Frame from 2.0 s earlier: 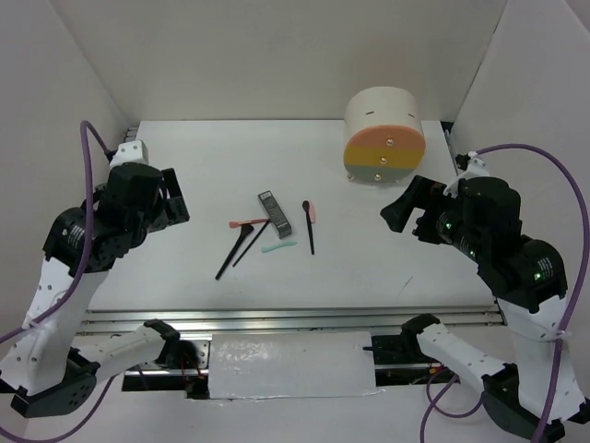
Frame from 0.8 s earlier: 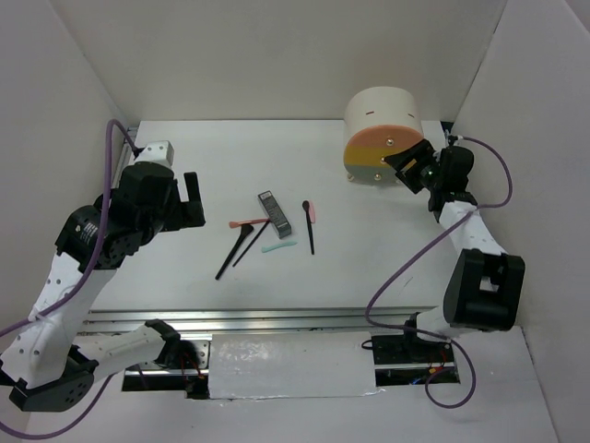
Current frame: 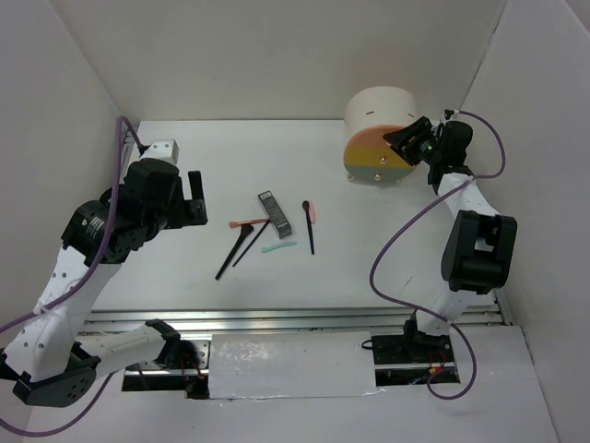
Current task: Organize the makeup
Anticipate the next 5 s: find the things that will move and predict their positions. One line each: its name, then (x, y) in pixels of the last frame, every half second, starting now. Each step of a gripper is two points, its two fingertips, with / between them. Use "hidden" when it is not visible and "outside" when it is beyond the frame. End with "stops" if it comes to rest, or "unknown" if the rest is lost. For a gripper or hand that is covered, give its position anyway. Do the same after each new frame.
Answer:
orange arched drawer: (384, 131) (384, 129) (385, 136) (388, 148) stops
robot's left gripper: (164, 209)/(204, 206) (163, 209)/(203, 206) (163, 209)/(204, 206) (161, 209)/(202, 206) (161, 213)/(201, 209) (176, 218)/(214, 214) (180, 223)/(218, 221) (182, 224)/(220, 223) stops
robot's right gripper: (386, 135)/(393, 145) (387, 137)/(390, 141) (388, 145)/(392, 149) (387, 158)/(392, 164) (380, 154)/(396, 165) (314, 201)/(335, 205) (311, 199)/(330, 201) (312, 212)/(328, 213) (308, 213)/(324, 214) (306, 213)/(322, 214) (308, 214)/(319, 214)

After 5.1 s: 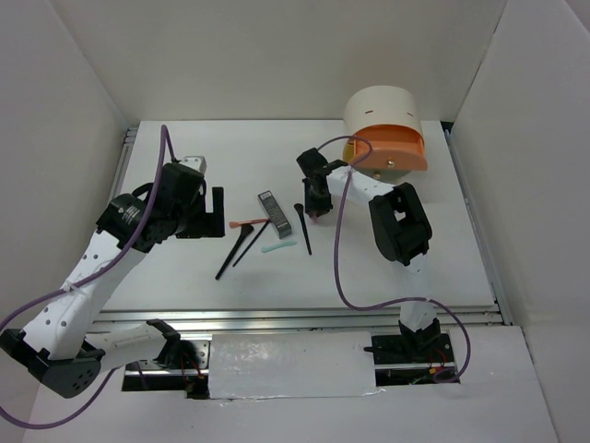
small pink makeup tool: (313, 211) (314, 210) (325, 186) (376, 118) (390, 123) hidden hidden hidden hidden hidden hidden
robot's left gripper: (186, 227)/(223, 227) (187, 228)/(224, 228) (187, 228)/(224, 228) (190, 227)/(226, 226) (191, 227)/(228, 226) (194, 228)/(230, 228) (205, 226)/(240, 226) (234, 222)/(263, 229) (258, 227)/(280, 239) (265, 237)/(286, 249) (269, 242)/(286, 253)
robot's right gripper: (311, 214)/(318, 215) (313, 216)/(317, 216) (315, 189)/(319, 189) (389, 104)/(392, 107) (391, 126)/(394, 129) (385, 117)/(404, 135) (319, 153)/(343, 158) (320, 199)/(349, 208) (345, 204)/(371, 217) (355, 208)/(381, 220) (358, 210)/(383, 221)

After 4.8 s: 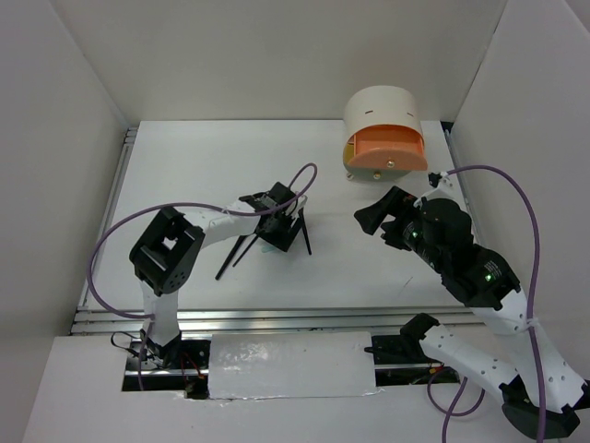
slim teal makeup tool: (279, 246) hidden hidden (278, 258) (293, 245) (298, 240) (299, 241) hidden (356, 161) (383, 138) (380, 141)
robot's left gripper: (268, 237)/(287, 249) (274, 253)/(288, 263) (276, 256)/(284, 260) (272, 265)/(278, 268) (283, 251)/(288, 254) (292, 242)/(298, 246) (292, 243)/(298, 247) (280, 234)/(308, 249) (248, 214)/(282, 224) (231, 238)/(265, 247) (229, 249)/(263, 258)
robot's right gripper: (356, 210)/(382, 221) (359, 210)/(384, 222) (360, 211)/(384, 223) (360, 214)/(383, 227) (329, 226)/(349, 236) (309, 221)/(323, 229) (303, 225)/(307, 228) (305, 220)/(305, 220) (360, 155)/(360, 155) (399, 129)/(399, 129) (396, 130)/(396, 130)

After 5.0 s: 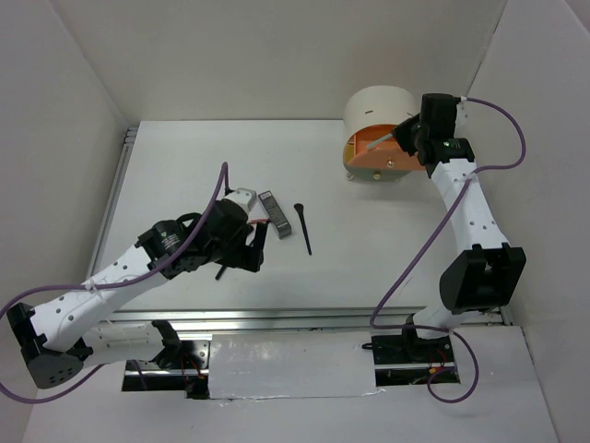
orange arched drawer: (389, 150) (389, 150) (389, 150) (389, 150) (388, 143) (386, 130) stops
slim teal makeup tool: (380, 141) hidden hidden (392, 150) hidden hidden hidden hidden hidden hidden hidden
robot's left gripper: (229, 249)/(263, 258) (237, 251)/(270, 260) (244, 250)/(276, 262) (248, 251)/(279, 262) (249, 251)/(281, 261) stops
robot's right gripper: (396, 130)/(396, 130) (397, 128)/(403, 141) (408, 128)/(408, 128) (407, 174)/(407, 174) (411, 157)/(411, 157) (409, 141)/(409, 141) (397, 166)/(403, 176) (382, 160)/(388, 172) (381, 156)/(385, 166) (384, 155)/(386, 160) (384, 164)/(386, 168)

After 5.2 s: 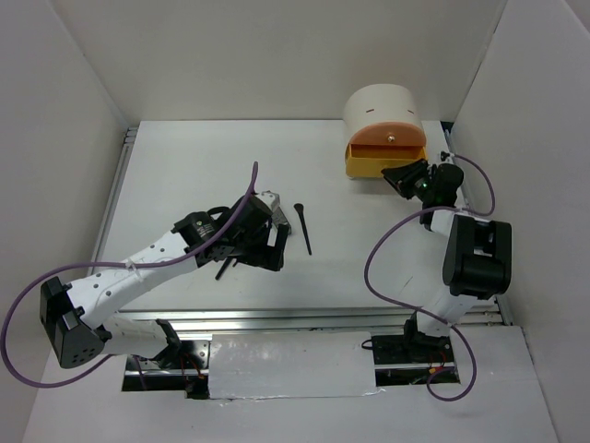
dark gray cosmetic box: (275, 214) (275, 214) (275, 214) (275, 214) (275, 214) (275, 214) (275, 214) (279, 208) (299, 158) (392, 129) (400, 151)
robot's left gripper: (251, 255)/(283, 263) (249, 257)/(281, 265) (245, 259)/(277, 266) (235, 264)/(269, 266) (219, 267)/(254, 263) (222, 266)/(257, 261) (218, 274)/(252, 266) stops
robot's right gripper: (385, 170)/(387, 174) (387, 180)/(389, 184) (386, 176)/(392, 188) (373, 173)/(389, 186) (285, 194)/(314, 191) (273, 213)/(299, 205) (270, 217)/(295, 210) (274, 220)/(287, 216) (292, 160)/(305, 162) (386, 125)/(391, 139) (394, 138)/(395, 154)

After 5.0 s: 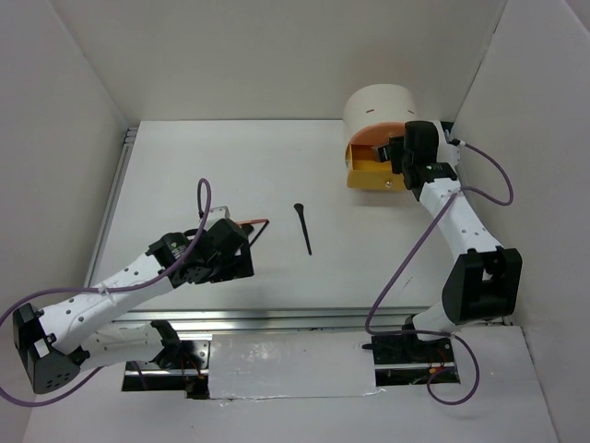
yellow drawer: (388, 167) (388, 167) (388, 167) (388, 165) (388, 159) (387, 154) (386, 150) (385, 147) stops
dark gray cosmetic box: (400, 150) (389, 166) (389, 166) (389, 163) (390, 154) (389, 148) hidden hidden hidden hidden hidden
robot's right gripper: (394, 138)/(395, 153) (393, 121)/(396, 148) (399, 181)/(399, 181) (397, 185)/(397, 185) (403, 169)/(403, 169) (396, 163)/(396, 163) (393, 157)/(393, 157) (393, 151)/(393, 161) (387, 163)/(386, 179) (382, 160)/(380, 173) (381, 163)/(380, 170)

